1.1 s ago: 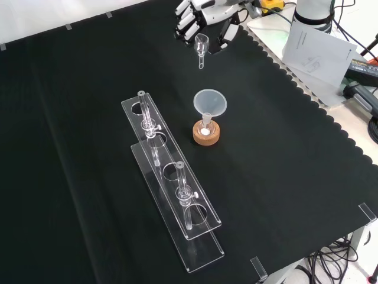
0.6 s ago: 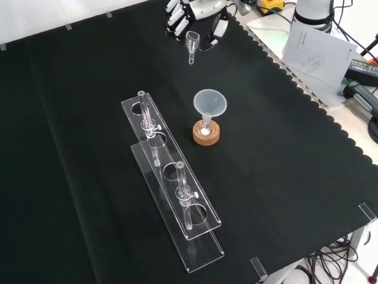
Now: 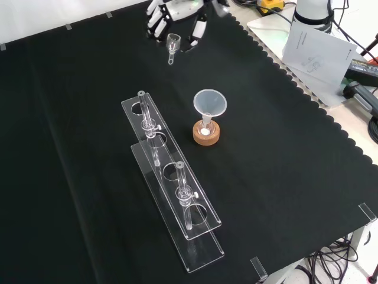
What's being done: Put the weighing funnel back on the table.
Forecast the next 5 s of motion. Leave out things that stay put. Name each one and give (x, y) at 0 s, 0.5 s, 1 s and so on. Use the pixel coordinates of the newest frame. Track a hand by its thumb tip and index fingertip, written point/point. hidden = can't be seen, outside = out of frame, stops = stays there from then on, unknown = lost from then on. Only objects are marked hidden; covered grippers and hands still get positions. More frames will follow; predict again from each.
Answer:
clear glass weighing funnel: (172, 46) (154, 57) (140, 73) (133, 85) (135, 94) (136, 101) (136, 105) (137, 109) (137, 111) stops
white five-fingered robot hand: (182, 50)/(162, 42) (164, 61)/(144, 54) (151, 74)/(130, 70) (144, 88)/(123, 84) (146, 96)/(125, 93) (147, 103)/(126, 100) (147, 107)/(126, 104) (148, 109)/(127, 107) (151, 111)/(123, 110) (155, 111)/(116, 112) (155, 101)/(113, 101)

